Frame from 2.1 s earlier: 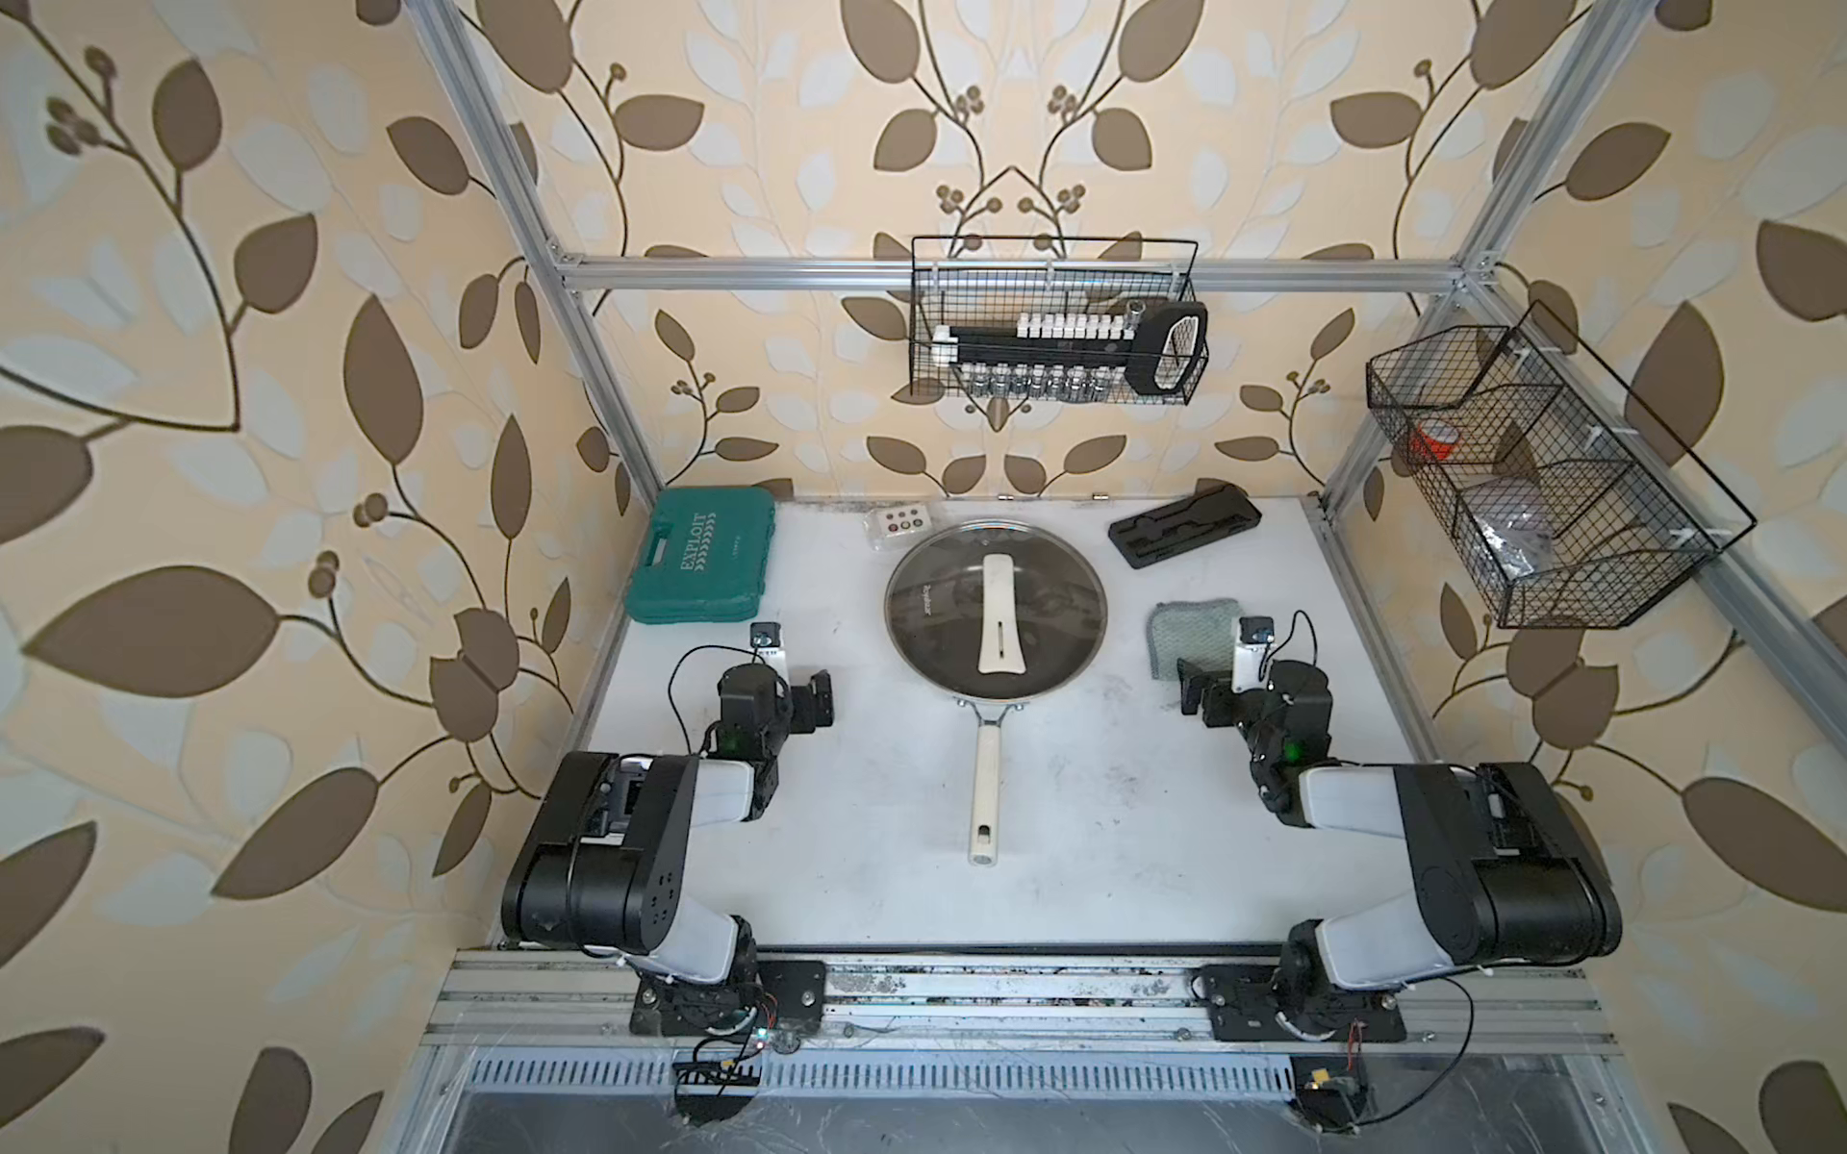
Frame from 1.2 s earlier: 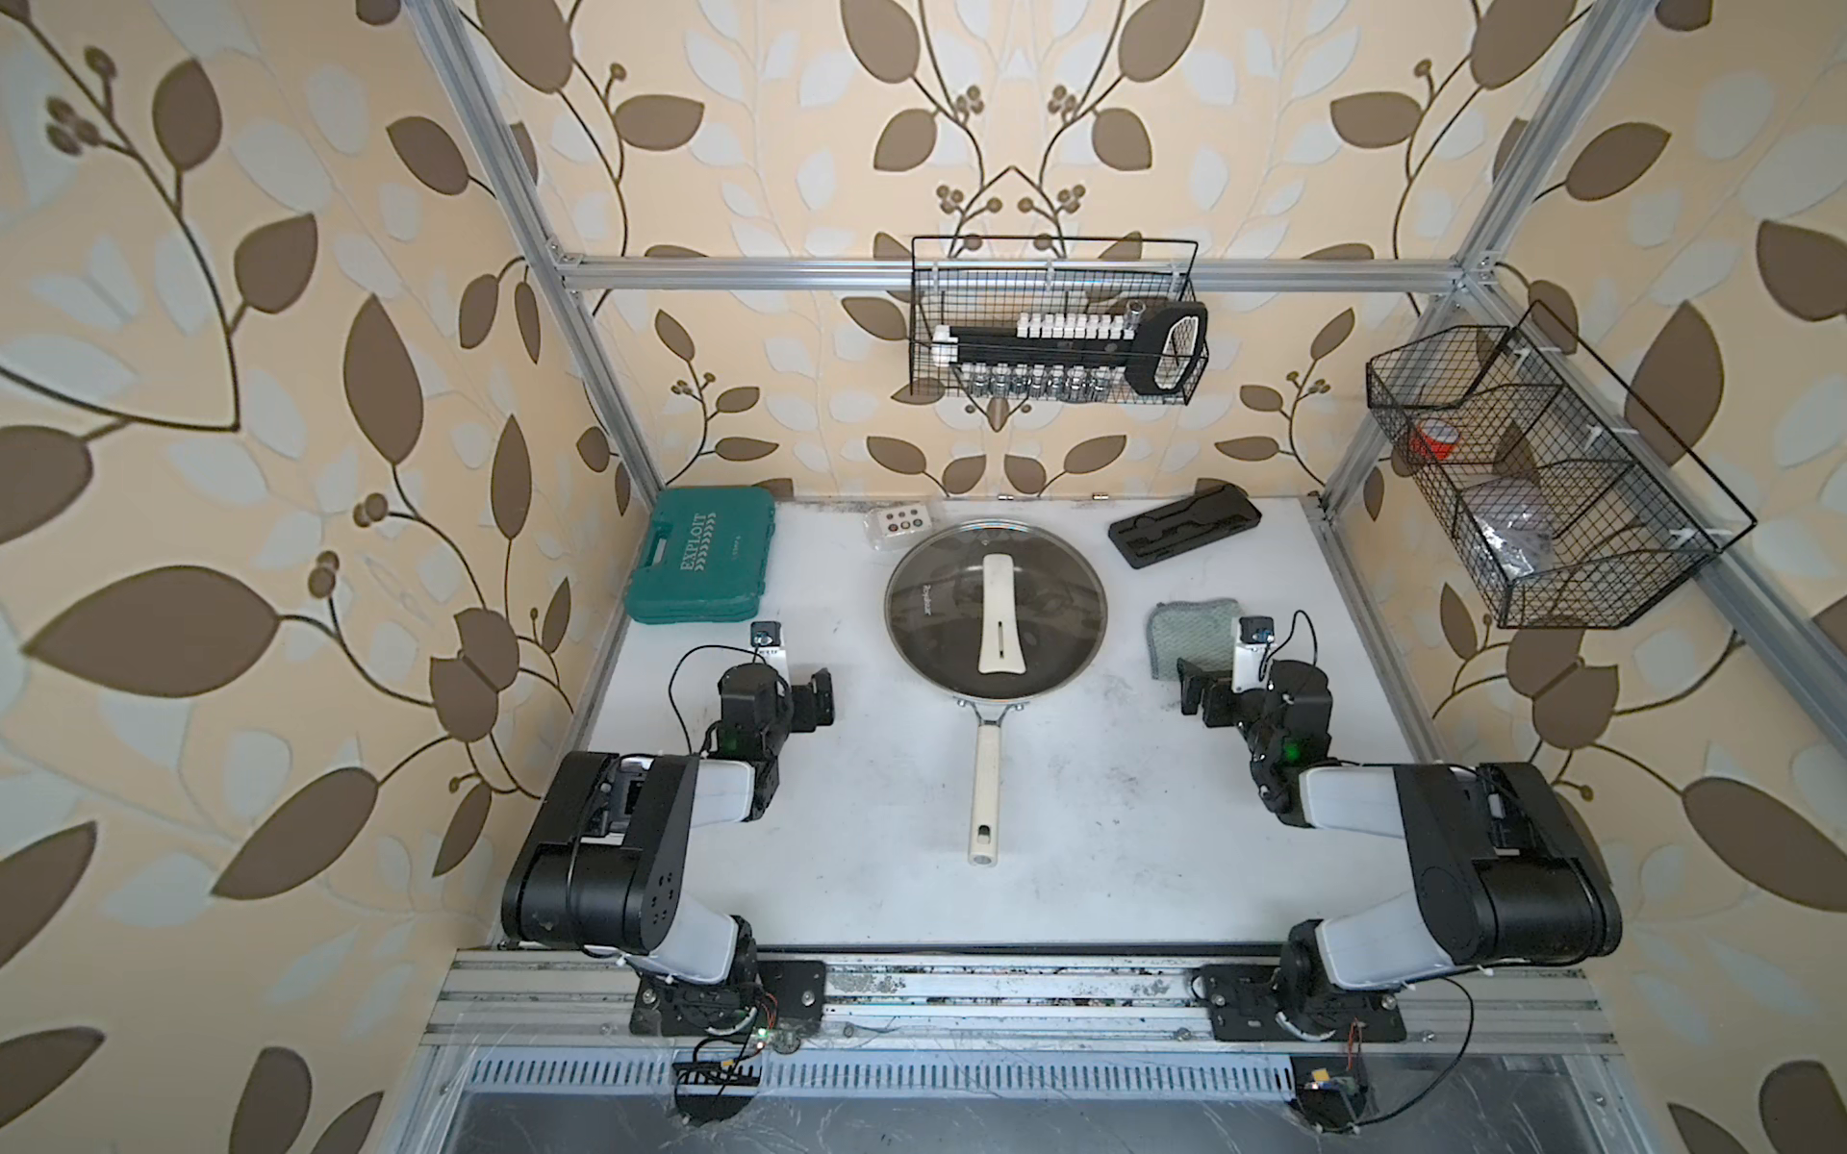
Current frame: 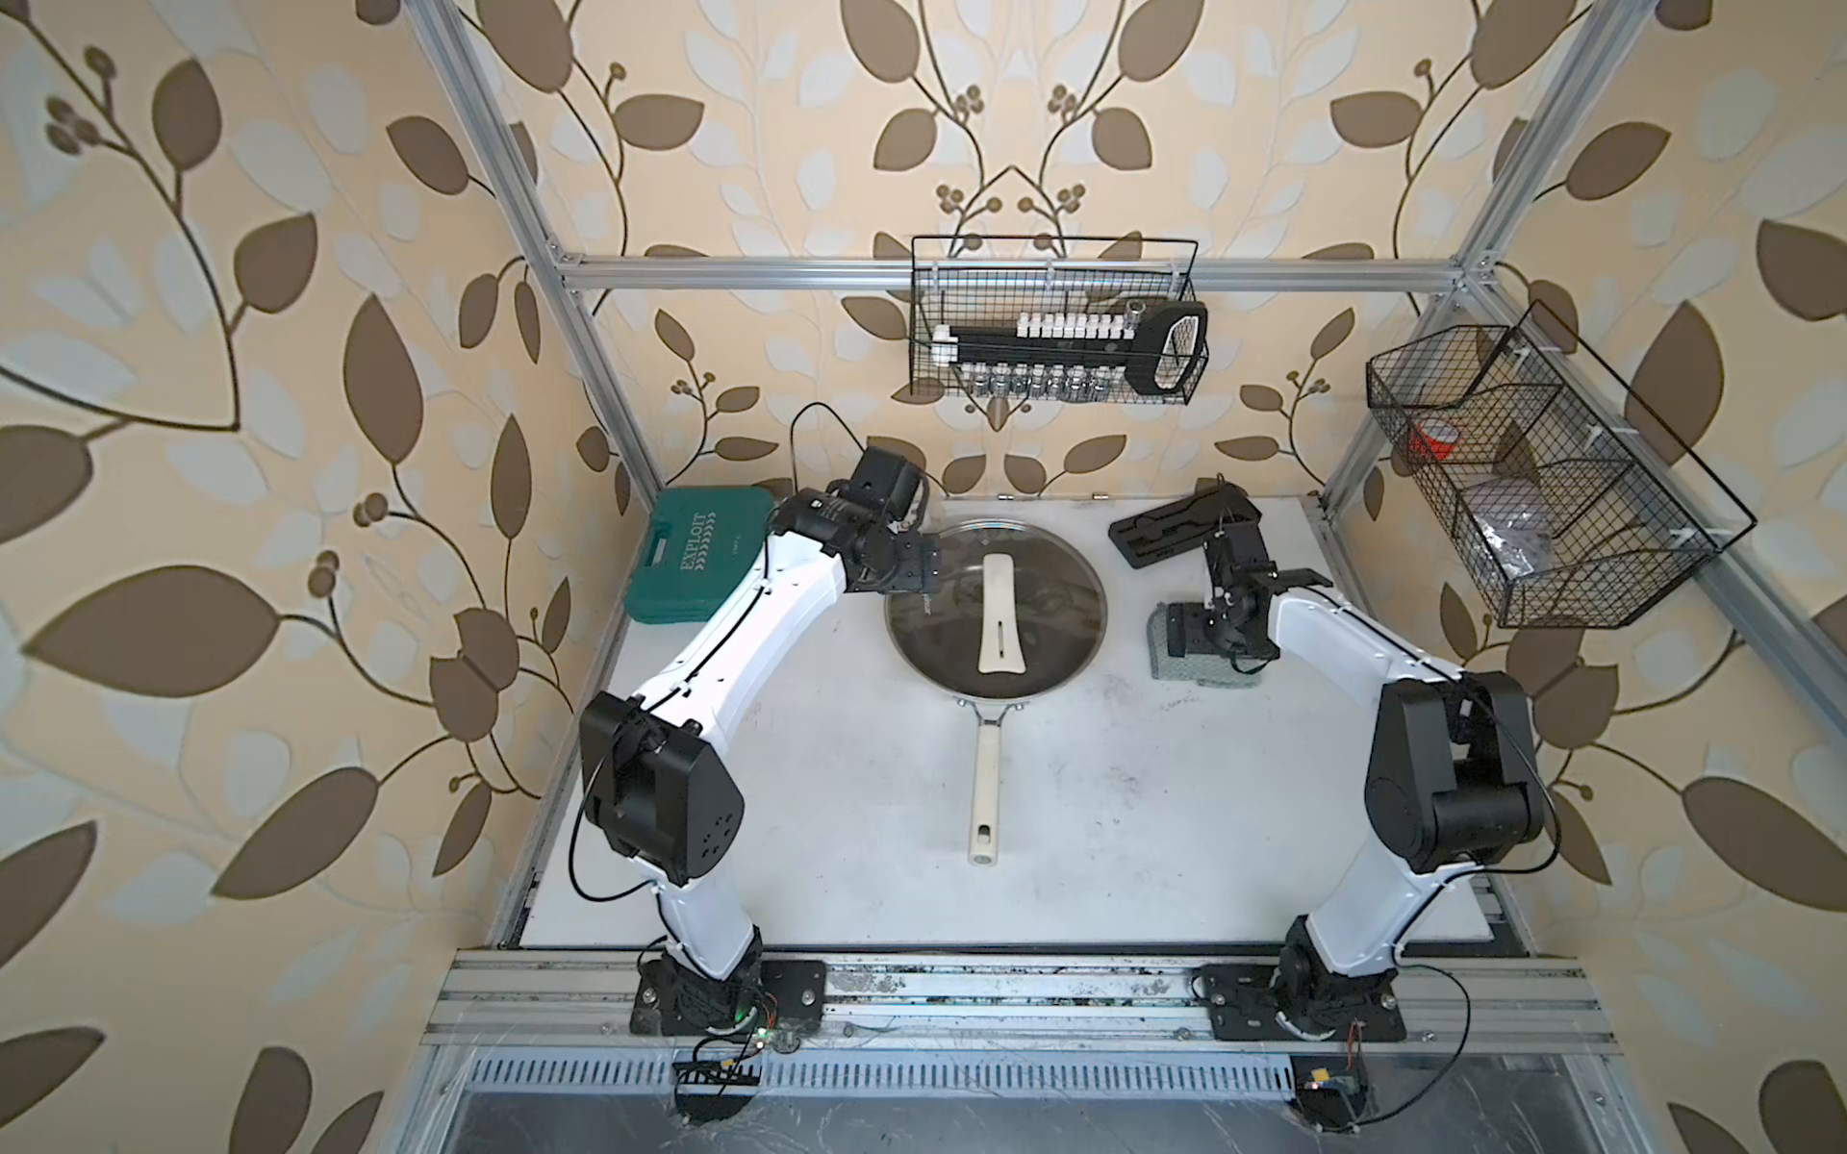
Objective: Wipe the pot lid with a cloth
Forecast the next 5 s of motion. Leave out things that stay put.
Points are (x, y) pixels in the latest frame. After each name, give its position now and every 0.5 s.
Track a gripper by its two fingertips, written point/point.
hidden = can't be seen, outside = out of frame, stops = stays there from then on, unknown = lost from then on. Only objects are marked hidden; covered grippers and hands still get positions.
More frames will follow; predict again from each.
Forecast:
grey-green cloth: (1195, 640) (1195, 640) (1195, 640) (1189, 638) (1189, 635) (1189, 626) (1186, 600) (1183, 600) (1173, 594) (1162, 587) (1155, 582)
robot's left gripper: (847, 578)/(921, 574) (877, 606)/(950, 597) (936, 582)/(1007, 569) (952, 595)/(1021, 586) (958, 598)/(1027, 591) (959, 604)/(1022, 601) (972, 606)/(1020, 605) (981, 608)/(1023, 607) stops
robot's right gripper: (1177, 642)/(1242, 644) (1171, 671)/(1232, 674) (1172, 676)/(1227, 681) (1180, 671)/(1207, 674) (1192, 671)/(1194, 671) (1195, 660)/(1197, 660) (1192, 633)/(1195, 634) (1189, 635)/(1192, 635) (1190, 624)/(1193, 624) (1172, 617)/(1175, 618) (1156, 618)/(1159, 618)

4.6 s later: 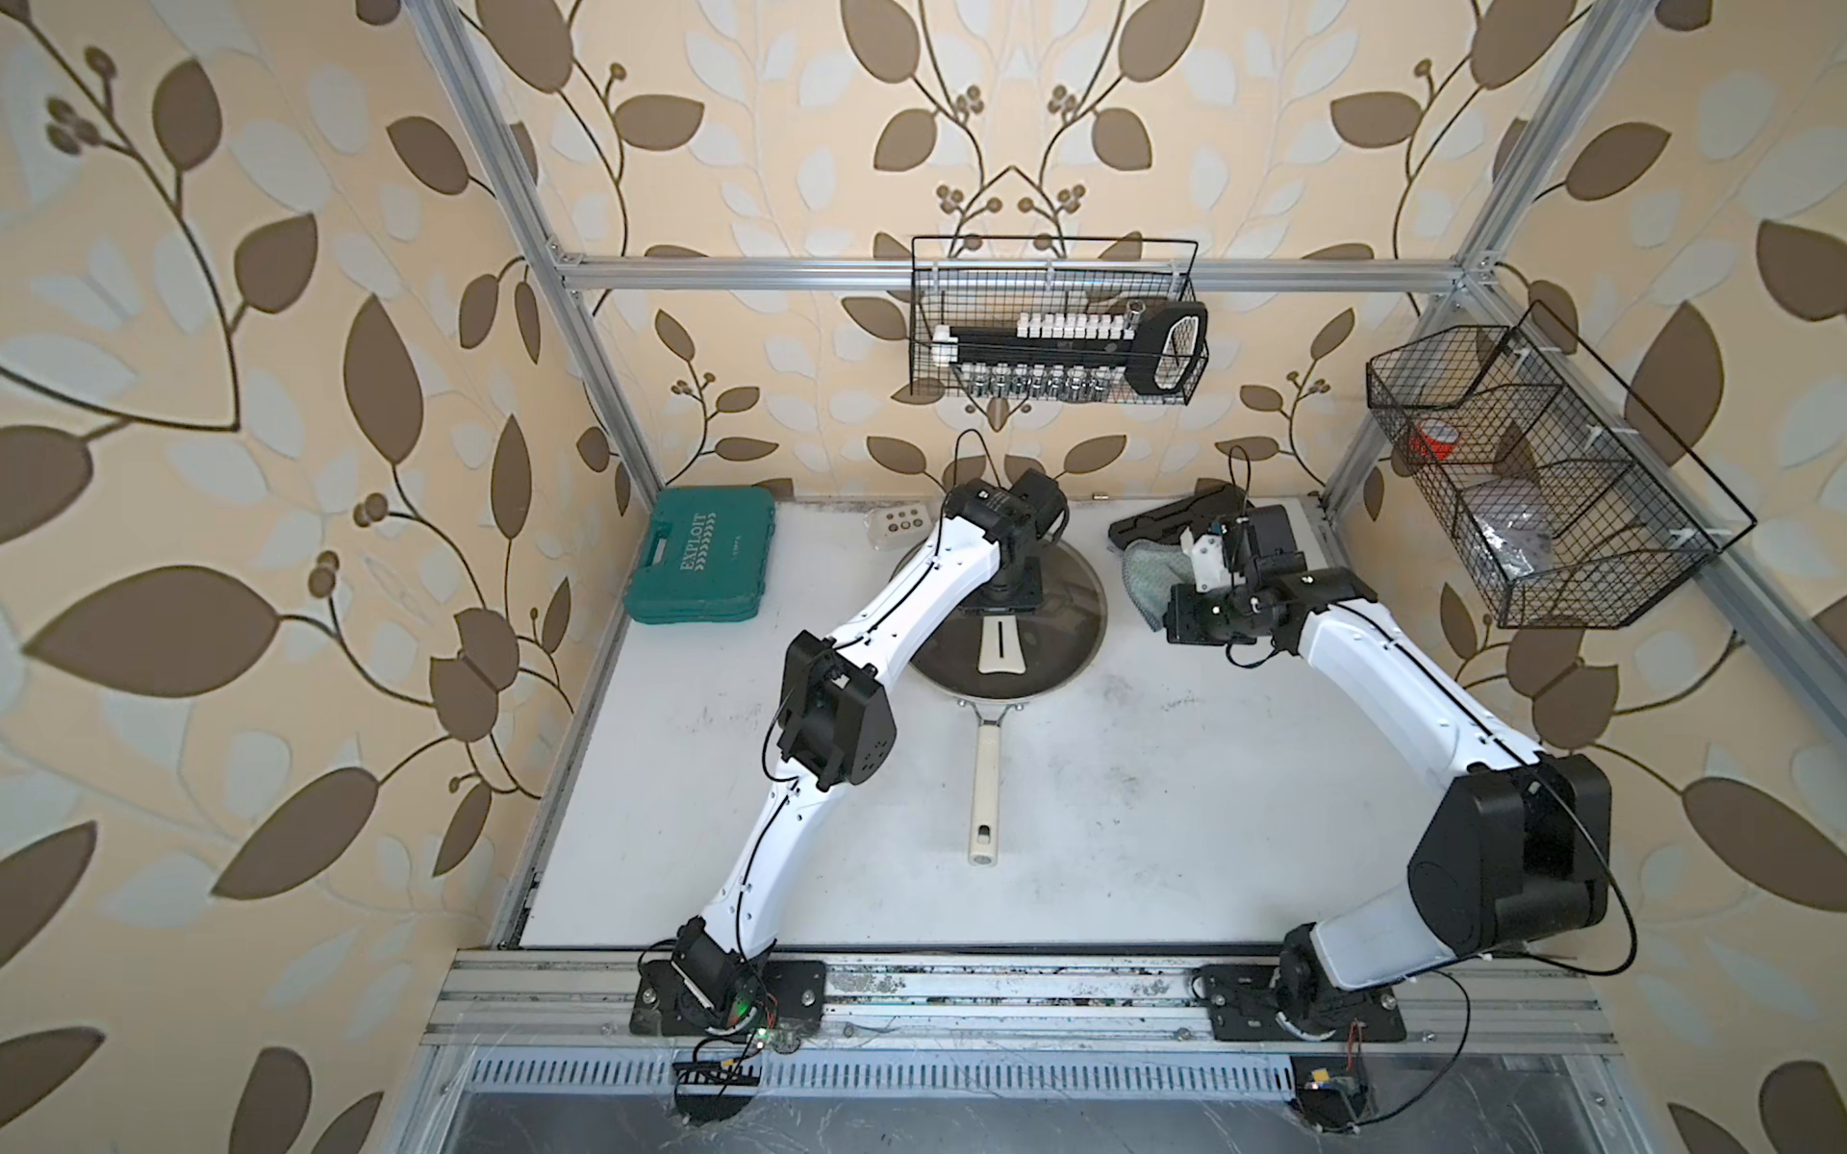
glass pot lid with cream handle: (996, 606) (996, 608) (996, 607) (993, 606) (986, 604) (965, 598) (945, 586) (956, 539) (980, 488) (995, 463) (997, 454)
grey-green cloth: (1160, 586) (1154, 582) (1151, 580) (1153, 581) (1154, 583) (1156, 578) (1147, 567) (1128, 533) (1119, 488) (1077, 464) (1022, 455)
robot's left gripper: (986, 614)/(1015, 614) (986, 616)/(1015, 615) (986, 615)/(1015, 614) (987, 609)/(1016, 611) (975, 608)/(1004, 612) (961, 584)/(992, 585) (907, 593)/(934, 584) (919, 545)/(935, 527) (940, 516)/(945, 492) (956, 481)/(953, 456) (956, 481)/(952, 456)
robot's right gripper: (1168, 621)/(1171, 621) (1155, 618)/(1158, 618) (1154, 617)/(1157, 617) (1155, 620)/(1157, 620) (1156, 619)/(1159, 620) (1158, 616)/(1160, 616) (1150, 609)/(1153, 609) (1130, 580)/(1132, 580) (1113, 521)/(1114, 521) (1095, 480)/(1096, 480) (1012, 492)/(1012, 492)

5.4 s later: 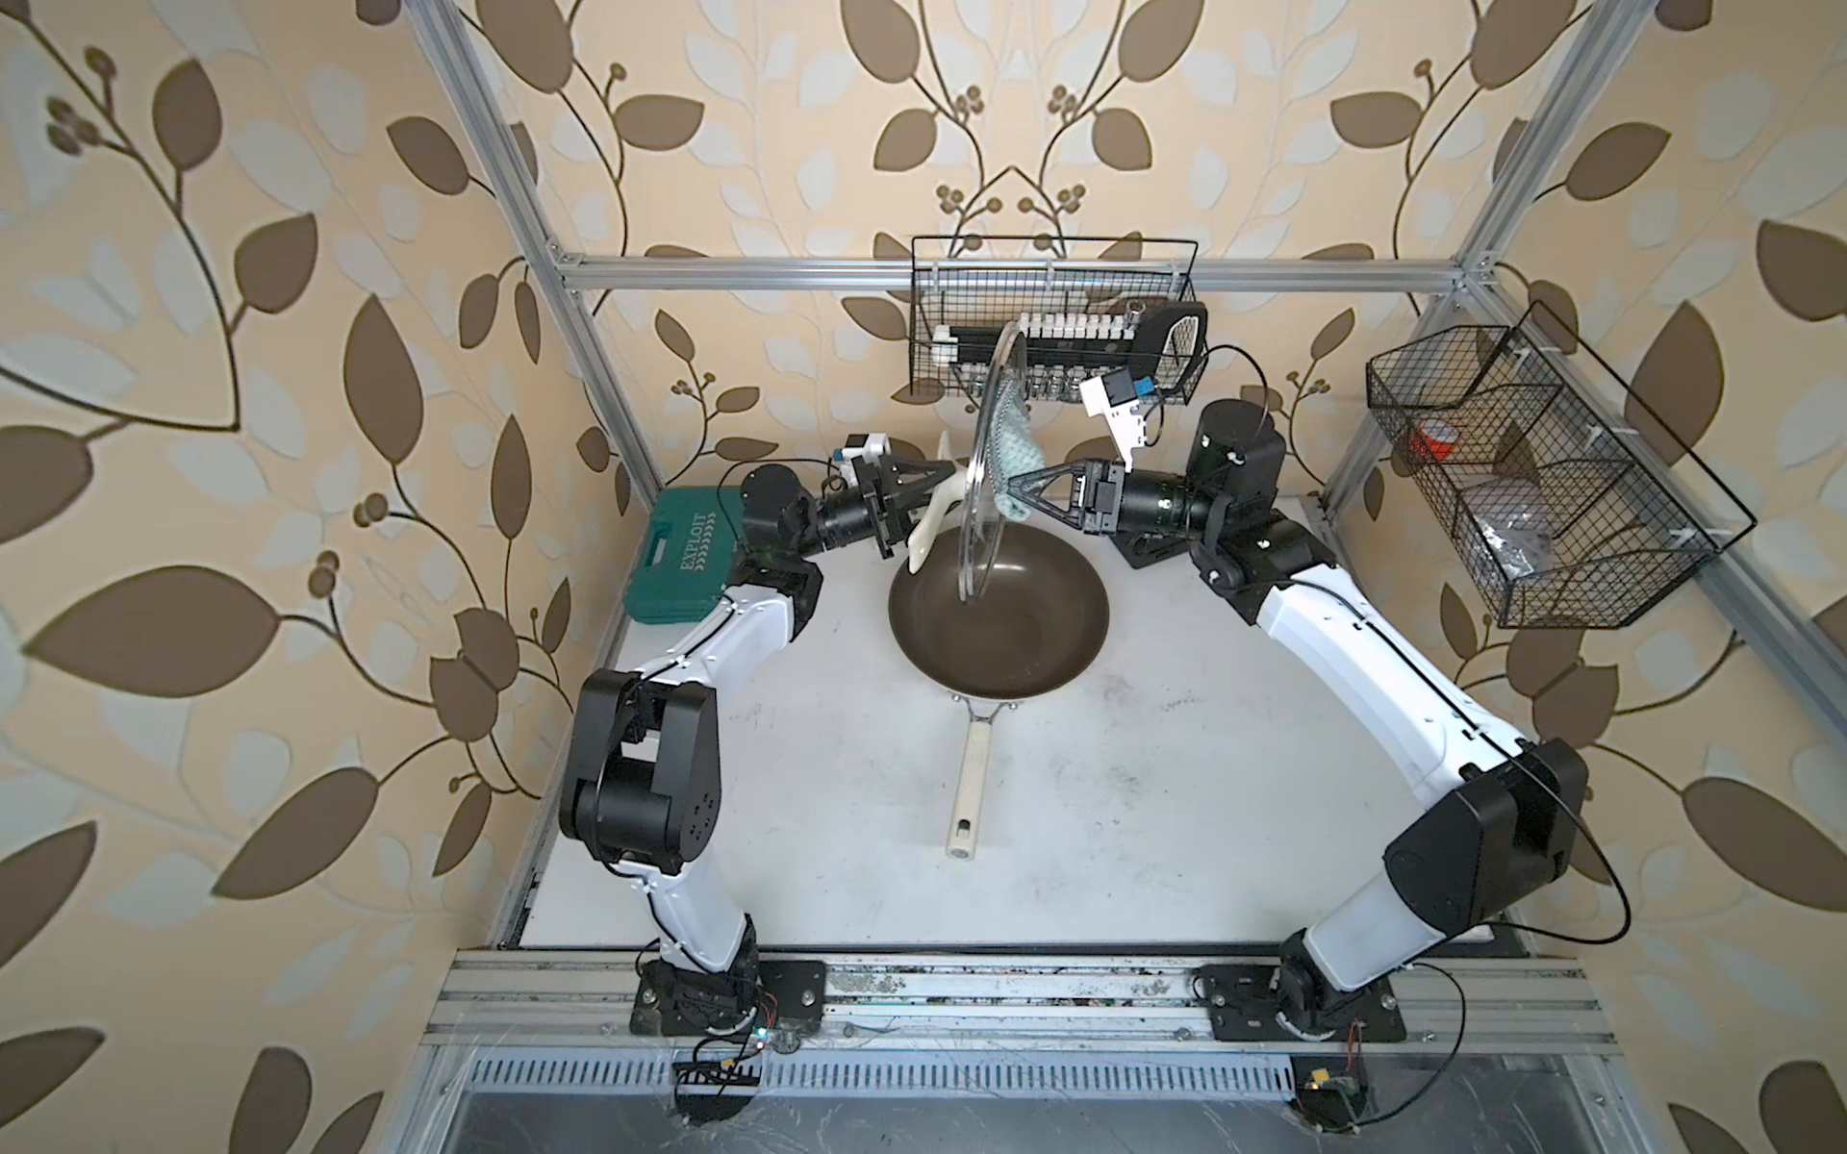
grey-green cloth: (1013, 453) (1018, 435) (1023, 417) (1026, 418) (1027, 433) (1022, 473) (1007, 511) (1009, 512) (1010, 514) (1015, 463) (1031, 426)
robot's right gripper: (1011, 484)/(1011, 484) (1004, 472)/(1004, 473) (999, 443)/(999, 443) (1017, 434)/(1018, 435) (1012, 464)/(1012, 465) (1005, 507)/(1005, 508) (985, 548)/(985, 549) (991, 557)/(991, 557) (993, 532)/(993, 532) (994, 484)/(994, 484) (1010, 437)/(1010, 438)

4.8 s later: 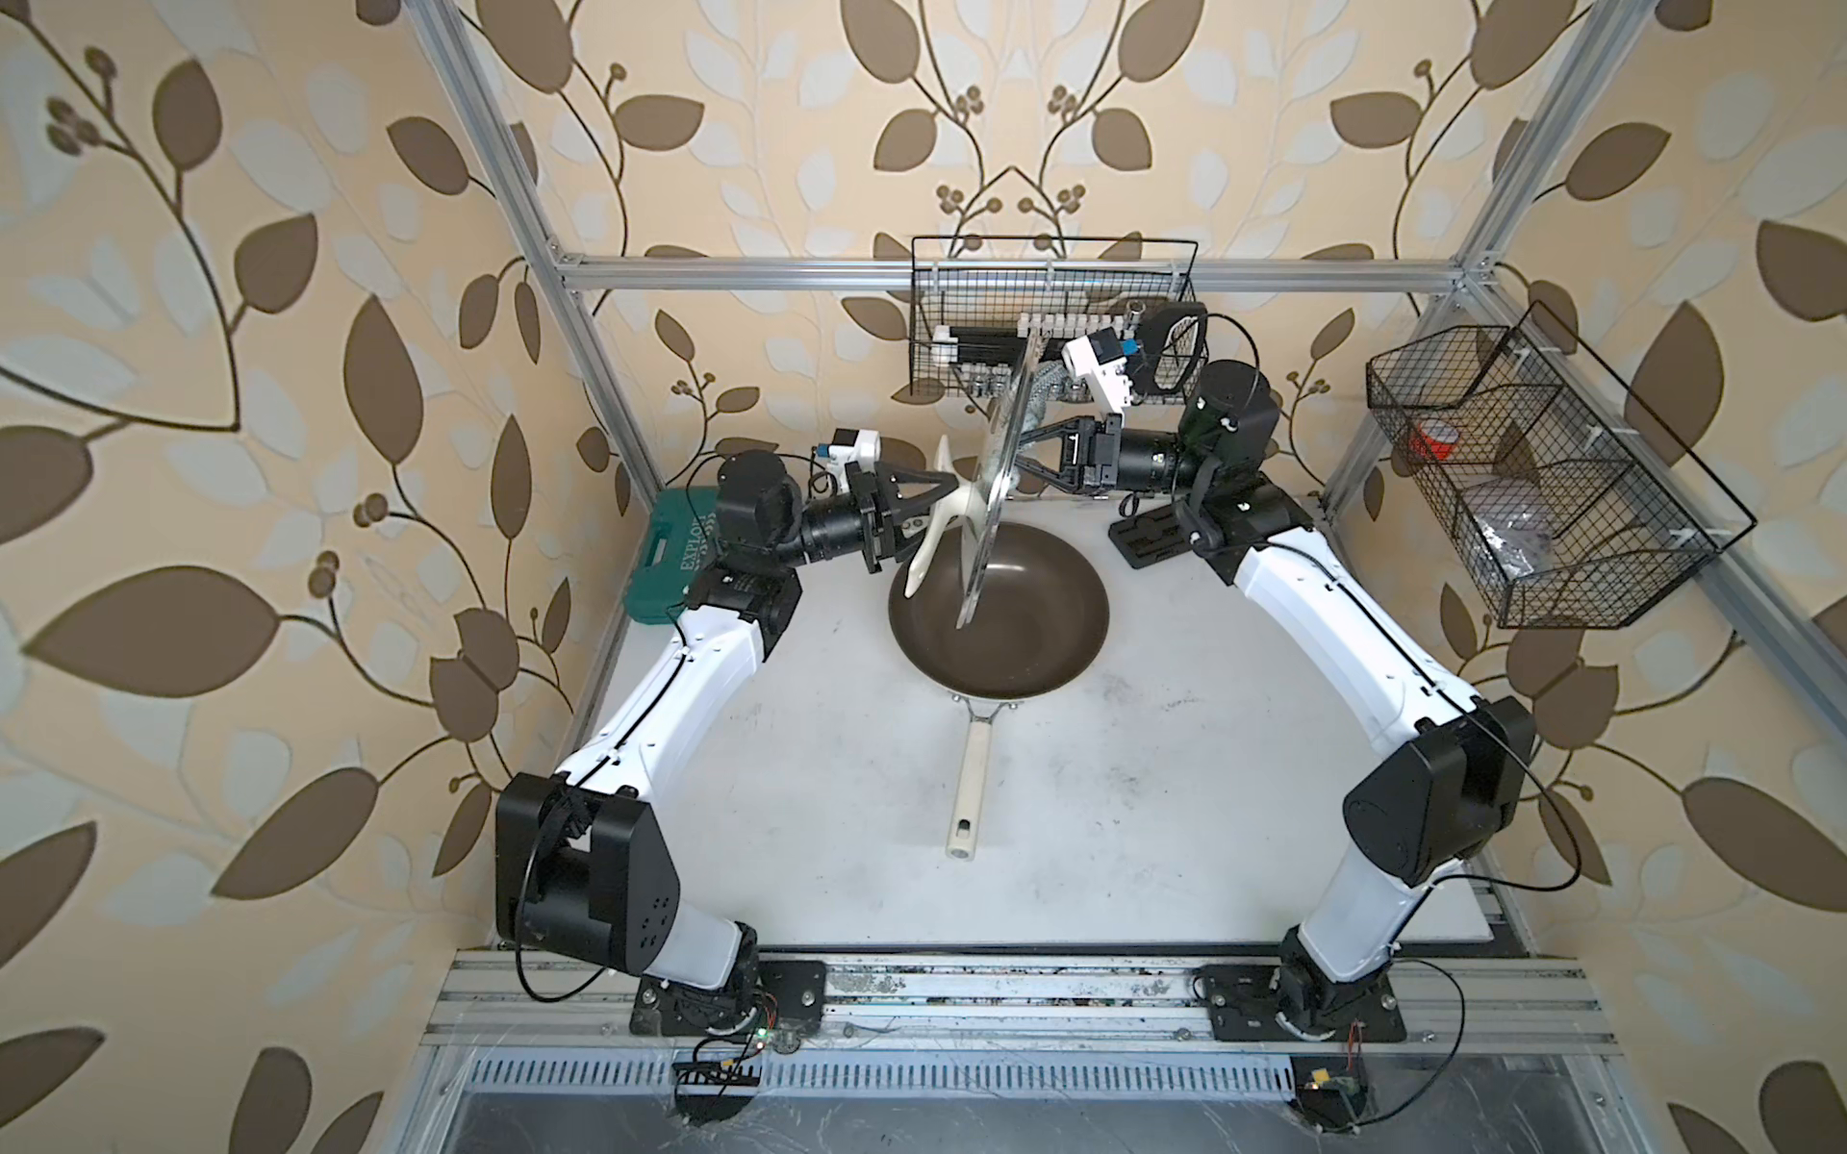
grey-green cloth: (1025, 427) (1041, 425) (1024, 466) (1007, 515) (1004, 532) (1013, 490) (1024, 436) (1029, 406) (1025, 411) (1021, 415) (1033, 437)
robot's right gripper: (1001, 447)/(1000, 448) (1018, 436)/(1018, 436) (997, 492)/(997, 494) (974, 556)/(974, 556) (986, 564)/(986, 565) (988, 479)/(987, 480) (1002, 411)/(1001, 412) (986, 455)/(986, 456) (971, 524)/(971, 525) (978, 473)/(978, 474) (980, 439)/(980, 440)

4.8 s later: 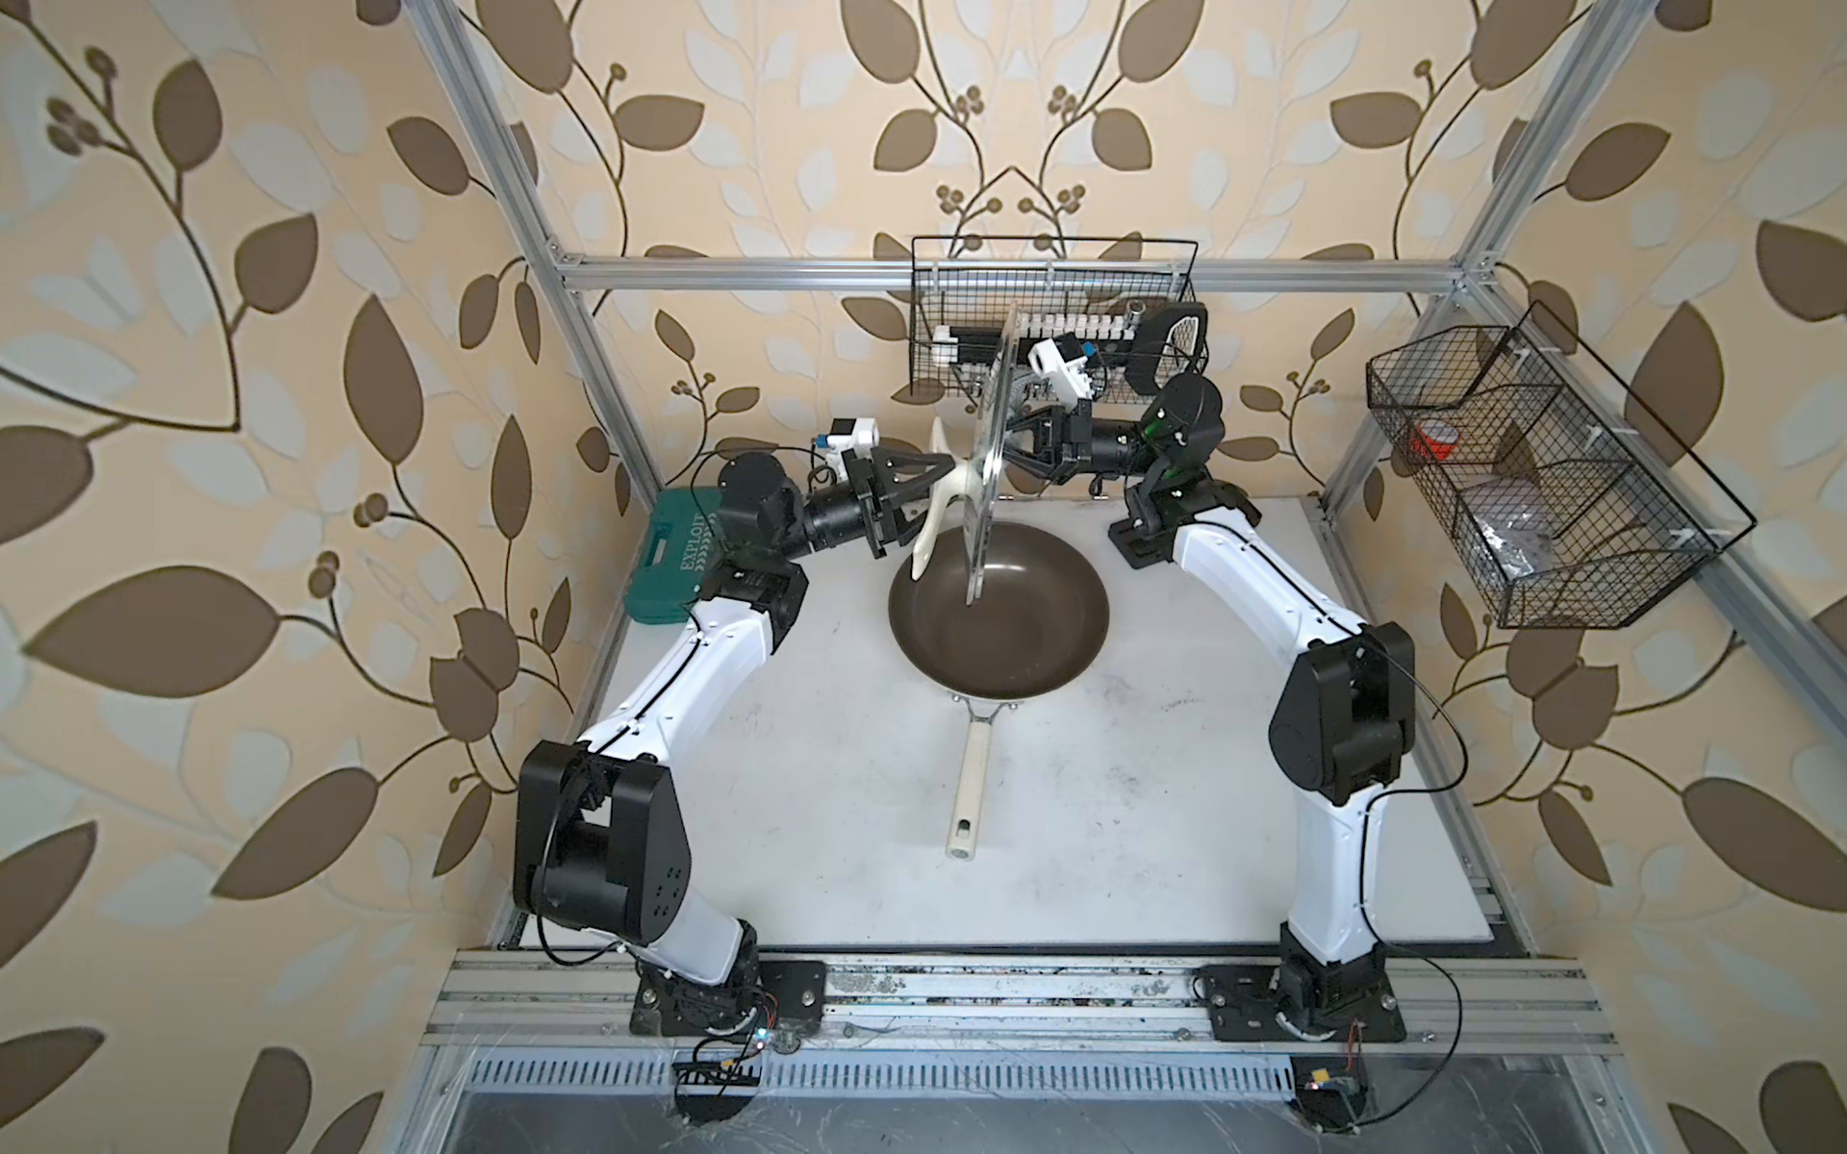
glass pot lid with cream handle: (996, 456) (978, 491) (960, 527) (970, 575) (1022, 640) (1067, 708) stops
grey-green cloth: (1019, 418) (1053, 466) (1088, 514) (1121, 546) (1151, 557) (1127, 569) (1081, 579) (1041, 585) (1052, 582) (1114, 580) (1050, 571)
robot's left gripper: (957, 486)/(954, 461) (957, 508)/(958, 483) (926, 547)/(941, 529) (915, 553)/(939, 553) (977, 613)/(989, 637) (1036, 674)/(1030, 709) stops
robot's right gripper: (981, 436)/(980, 437) (981, 498)/(981, 499) (1047, 537)/(1047, 537) (1102, 568)/(1103, 569) (1132, 592)/(1134, 593) (1114, 610)/(1116, 610) (1069, 636)/(1071, 636) (1001, 637)/(1003, 637) (1017, 637)/(1018, 638) (1112, 629)/(1114, 629) (1051, 618)/(1053, 618)

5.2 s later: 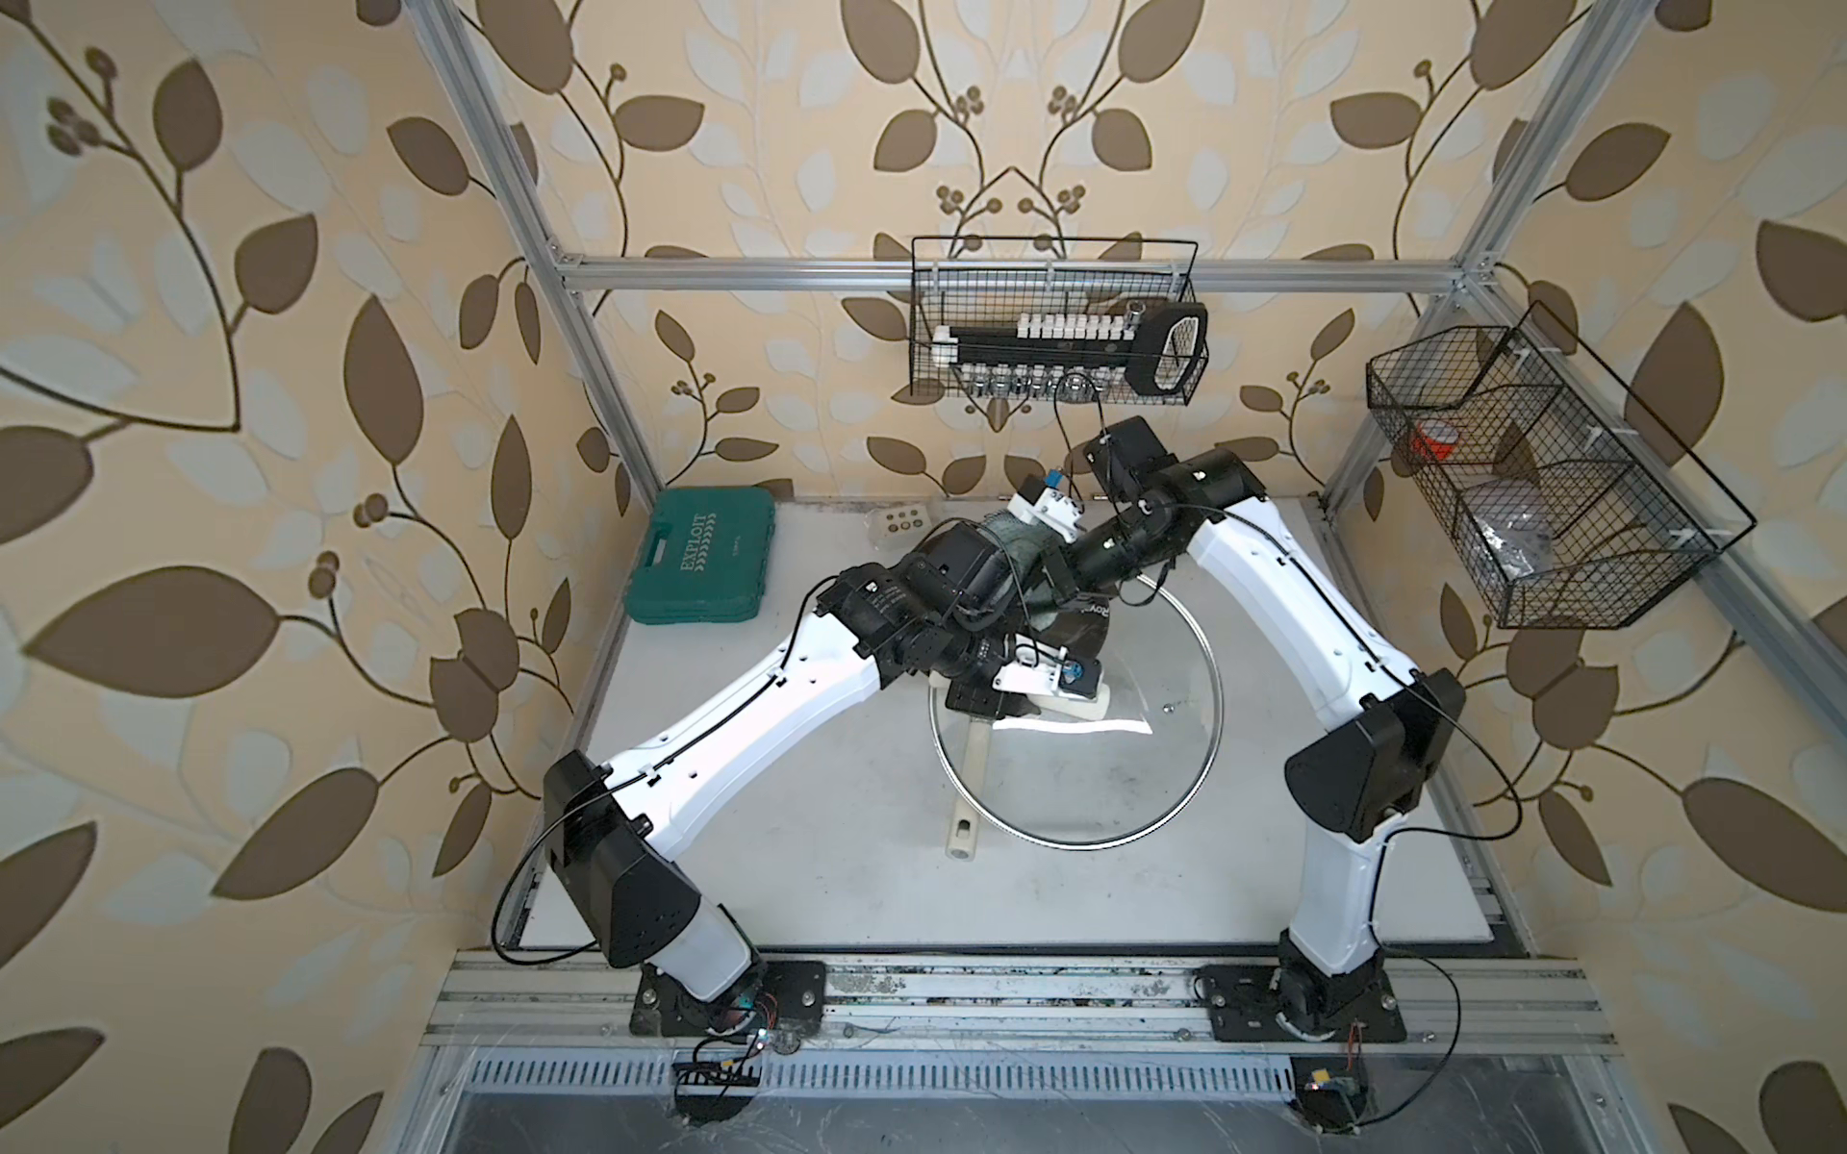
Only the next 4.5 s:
glass pot lid with cream handle: (1076, 704) (1076, 701) (1045, 664) (1054, 676) (1033, 659) (1018, 646) (1012, 640) (1001, 630) (987, 617) (985, 613)
grey-green cloth: (1019, 554) (1025, 563) (1102, 574) (1016, 543) (1018, 542) (1022, 535) (1014, 518) (1021, 523) (1039, 542) (1039, 542)
robot's left gripper: (1046, 673)/(1037, 709) (1042, 667)/(1035, 703) (1014, 639)/(1012, 675) (1023, 647)/(1022, 683) (1011, 626)/(1020, 660) (976, 628)/(994, 657) (980, 620)/(998, 650) (981, 620)/(1000, 649) (968, 600)/(992, 626) (965, 596)/(990, 620)
robot's right gripper: (1011, 609)/(1013, 609) (1019, 616)/(1021, 616) (1099, 626)/(1101, 627) (1014, 592)/(1015, 593) (999, 583)/(1001, 584) (1062, 610)/(1063, 611) (1045, 578)/(1046, 579) (983, 555)/(985, 556) (1030, 577)/(1031, 577) (1039, 582)/(1041, 583)

